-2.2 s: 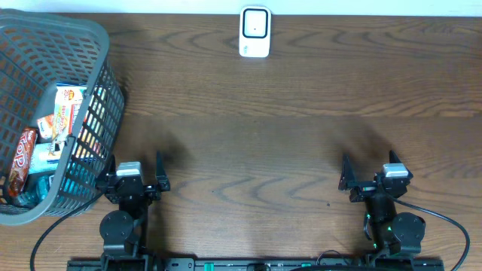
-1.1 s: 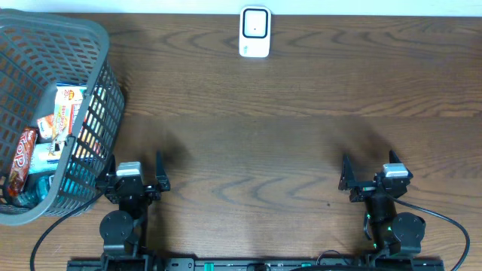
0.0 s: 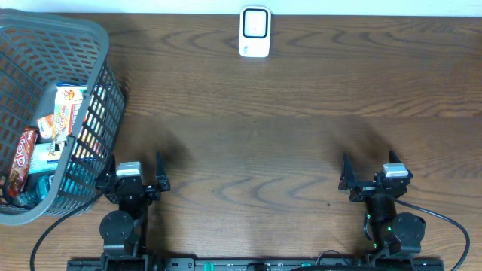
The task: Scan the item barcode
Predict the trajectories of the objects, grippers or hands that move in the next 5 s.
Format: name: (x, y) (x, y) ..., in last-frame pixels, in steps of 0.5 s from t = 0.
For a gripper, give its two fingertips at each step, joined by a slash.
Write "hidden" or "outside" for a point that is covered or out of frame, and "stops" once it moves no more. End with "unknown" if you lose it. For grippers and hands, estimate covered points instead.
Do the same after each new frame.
robot's left gripper: (114, 156)/(156, 153) (114, 156)/(156, 153) (114, 156)/(156, 153) (114, 156)/(156, 153) (130, 152)/(170, 155) (123, 134)/(170, 145) (84, 88)/(137, 85) (70, 95)/(123, 85) outside/(11, 65) (25, 154)/(36, 115) (28, 141)/(56, 113)

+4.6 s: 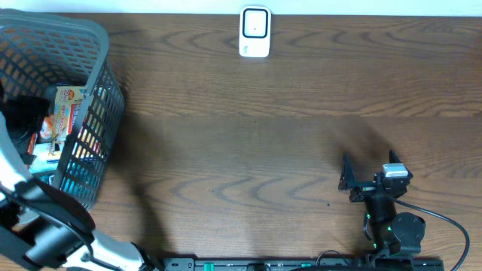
large cream printed packet: (78, 122) (78, 122) (79, 122) (32, 119) (59, 134) (70, 142) (71, 144) (51, 118) (26, 84) (90, 79) (215, 115)
small orange pack: (50, 125) hidden hidden hidden (40, 120) hidden hidden hidden hidden (47, 117) hidden
robot's left gripper: (33, 154)/(46, 117) (35, 143)/(63, 118) (83, 127)/(85, 125) outside outside (27, 132)/(57, 110) (61, 150)/(84, 134) (87, 144)/(88, 143) outside (69, 30)/(70, 29) (210, 66)/(211, 65)

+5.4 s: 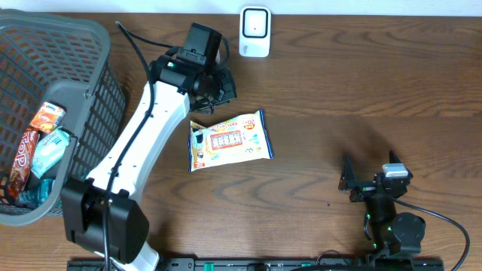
large cream printed packet: (230, 141) (230, 141) (230, 141) (230, 141) (230, 141) (230, 141) (235, 136) (271, 138) (291, 139) stops
robot's left gripper: (225, 94)/(226, 94) (211, 119)/(212, 118) (226, 110)/(227, 109) (231, 114)/(245, 111) (194, 129)/(225, 112) (240, 146)/(245, 114) (251, 130)/(251, 129) (300, 136)/(301, 135) (302, 149)/(308, 142) (277, 116)/(311, 99) (124, 84)/(153, 53)

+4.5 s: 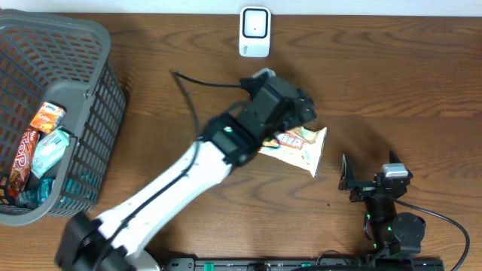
small light teal packet: (50, 152) (50, 152) (50, 152) (50, 152) hidden hidden hidden (78, 145) (78, 145) (78, 146) (68, 143)
robot's left gripper: (277, 116)/(311, 99) (124, 84)/(153, 53) (5, 145)/(20, 99) (44, 167)/(54, 133) (63, 163)/(62, 130) (72, 162)/(61, 137) (65, 152)/(64, 150) (19, 120)/(19, 119) (43, 150)/(47, 109) (64, 157)/(79, 125) (78, 155)/(86, 141)

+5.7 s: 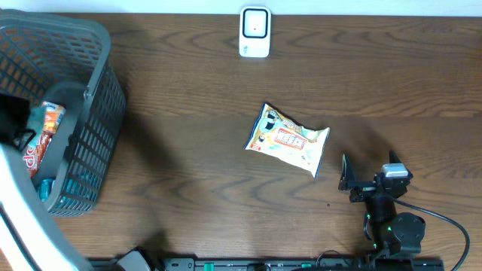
small light teal packet: (33, 125) (113, 101) (172, 107) (224, 121) (252, 132) (244, 132) (239, 129) stops
blue mouthwash bottle: (54, 190) hidden hidden (54, 190) (54, 190) (54, 190) (54, 190) (54, 190) (54, 190) (53, 187) (47, 170)
robot's left gripper: (7, 122)/(10, 112) (98, 97)/(103, 88) (204, 94)/(212, 89) (225, 116)/(232, 111) (244, 127)/(255, 122) (239, 120)/(266, 113) (73, 78)/(111, 45) (30, 183)/(35, 140) (60, 199)/(65, 165) (69, 199)/(71, 169) (68, 193)/(69, 171)

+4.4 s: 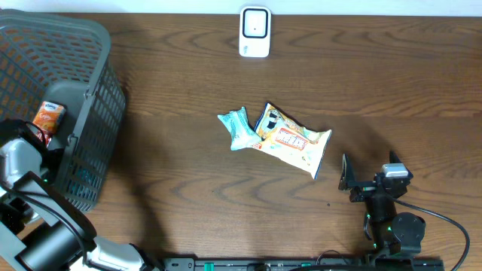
small light teal packet: (239, 129) (239, 129) (239, 129) (239, 129) (239, 129) (236, 126) (230, 125) stops
blue mouthwash bottle: (54, 190) (48, 173) (42, 156) (83, 113) (180, 91) (250, 125) (259, 131) (258, 129) (254, 129) stops
small orange pack: (48, 117) (50, 112) (52, 106) hidden (53, 105) (53, 105) (53, 105) (53, 105) (53, 105) (53, 105) hidden
robot's left gripper: (69, 202)/(72, 168) (67, 193)/(68, 171) (50, 175)/(48, 149) (18, 121)/(15, 94) (186, 97)/(200, 79) (254, 136)/(274, 126) (255, 138)/(276, 127) (257, 117)/(291, 108) (87, 83)/(128, 55) (15, 122)/(34, 83) (31, 121)/(52, 91)

